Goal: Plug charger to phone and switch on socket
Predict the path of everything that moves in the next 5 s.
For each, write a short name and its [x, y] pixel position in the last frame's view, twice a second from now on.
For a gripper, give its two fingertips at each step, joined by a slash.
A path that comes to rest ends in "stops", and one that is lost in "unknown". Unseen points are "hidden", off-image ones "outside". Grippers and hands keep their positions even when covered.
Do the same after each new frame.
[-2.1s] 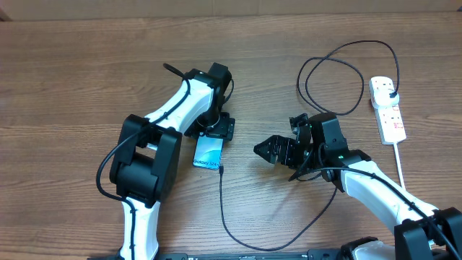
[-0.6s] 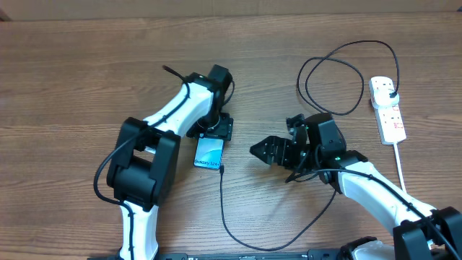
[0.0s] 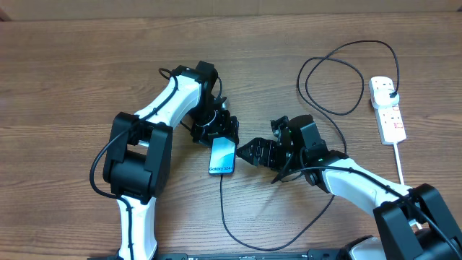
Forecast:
Galaxy phone with blue screen: [224, 150] [232, 150] [239, 150] [245, 150] [240, 147] [232, 139] [237, 124] [247, 109] [249, 105] stops
robot's left gripper: [215, 145]/[237, 142] [226, 147]/[248, 144] [235, 148]/[256, 145] [237, 148]/[258, 145] [235, 148]/[259, 144] [237, 124]/[258, 123] [241, 102]/[259, 106] [251, 93]/[259, 98] [256, 94]/[260, 97] [261, 97]/[264, 100] [263, 98]/[263, 98]
robot's right gripper: [239, 153]/[260, 159] [234, 155]/[254, 162] [237, 155]/[248, 159] [245, 158]/[245, 158] [242, 156]/[242, 156] [235, 143]/[235, 143] [234, 136]/[234, 136] [249, 117]/[249, 117] stops

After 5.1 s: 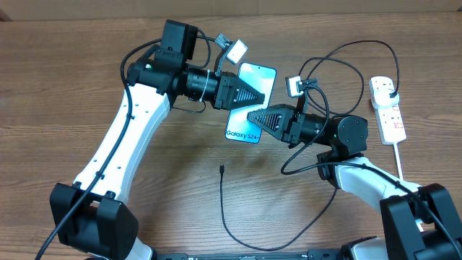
Galaxy phone with blue screen: [250, 103] [245, 108] [207, 119] [201, 139] [202, 143] [203, 147] [202, 149] [201, 153] stops
robot's left gripper: [263, 98]/[263, 98] [253, 101]/[253, 102] [210, 114]/[210, 114] [203, 135]/[203, 135] [205, 135]/[205, 135] [204, 140]/[204, 140] [204, 140]/[204, 140] [202, 146]/[205, 146] stops
robot's right gripper: [250, 114]/[249, 112] [257, 109]/[256, 108] [250, 136]/[262, 149] [253, 142]/[272, 155] [257, 141]/[277, 154] stops

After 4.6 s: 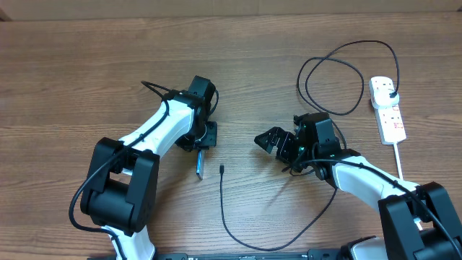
Galaxy phone with blue screen: [201, 155] [202, 156] [202, 156] [206, 149] [215, 133] [200, 121] [190, 114] [187, 113] stops
robot's left gripper: [201, 146]/[205, 146] [202, 146]/[203, 146] [203, 146]/[203, 146] [212, 144]/[212, 144] [225, 128]/[226, 128] [213, 114]/[213, 113] [196, 105]/[196, 105] stops
robot's right gripper: [257, 141]/[277, 154] [257, 141]/[277, 154] [257, 141]/[277, 154] [257, 141]/[278, 155] [257, 144]/[276, 157] [245, 145]/[270, 152] [227, 167]/[251, 168] [222, 178]/[241, 178] [218, 180]/[233, 180] [220, 180]/[226, 179] [223, 179]/[226, 179]

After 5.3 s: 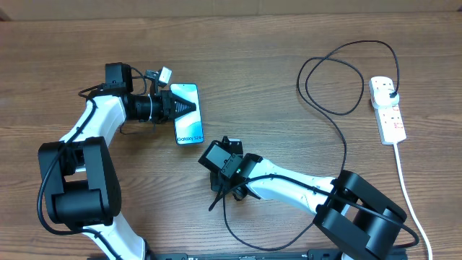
Galaxy phone with blue screen: [186, 113] [186, 113] [177, 114] [174, 111] [175, 111] [178, 112] [179, 112] [180, 112] [180, 112] [180, 116] [182, 122]
black charger cable plug: hidden [215, 160] [188, 167] [183, 160] [185, 152] [189, 147] [189, 147] [188, 148] [188, 149] [189, 153] [190, 168]
robot's left gripper: [195, 107]/[195, 107] [195, 105]/[195, 105] [183, 106]/[183, 106] [182, 101]/[182, 101] [183, 102]/[183, 102] [186, 103]/[186, 103] [187, 103]/[187, 103] [189, 104]/[189, 104] [188, 104]/[189, 103] [188, 108]/[188, 108] [190, 114]/[190, 114]
robot's right gripper: [224, 178]/[224, 178] [219, 173]/[219, 173] [187, 179]/[187, 179] [188, 172]/[188, 172] [190, 163]/[190, 163] [191, 160]/[191, 160] [200, 155]/[200, 155] [197, 159]/[197, 159] [190, 161]/[190, 161] [193, 165]/[193, 165] [198, 177]/[198, 177]

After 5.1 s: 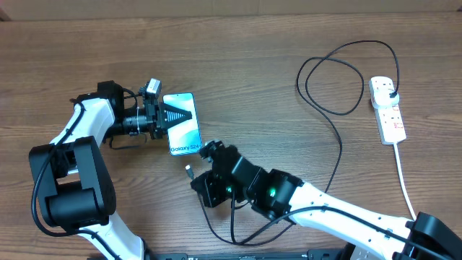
Galaxy phone with blue screen: [182, 123] [183, 130] [183, 132] [183, 132] [183, 133] [184, 133] [185, 133] [186, 134] [182, 131] [176, 127] [171, 124]
black charger cable plug: [190, 172] [190, 175] [192, 177] [191, 176] [191, 176] [192, 176] [192, 176] [193, 177] [189, 173] [184, 169] [179, 165]
robot's left gripper: [190, 115]/[190, 115] [192, 122]/[191, 122] [192, 123]/[192, 123] [192, 123]/[191, 123] [192, 123]/[192, 123] [193, 124]/[193, 123] [194, 124]/[194, 124] [195, 124]/[195, 124] [194, 123]/[194, 123] [176, 112]/[176, 111] [177, 113]/[177, 113]
robot's right gripper: [194, 185]/[194, 185] [196, 189]/[197, 189] [197, 188]/[197, 188] [196, 188]/[196, 188] [196, 188]/[196, 188] [196, 188]/[196, 188] [197, 188]/[197, 188] [198, 189]/[198, 189] [195, 186]/[195, 186] [186, 184]/[186, 184] [183, 178]/[183, 178]

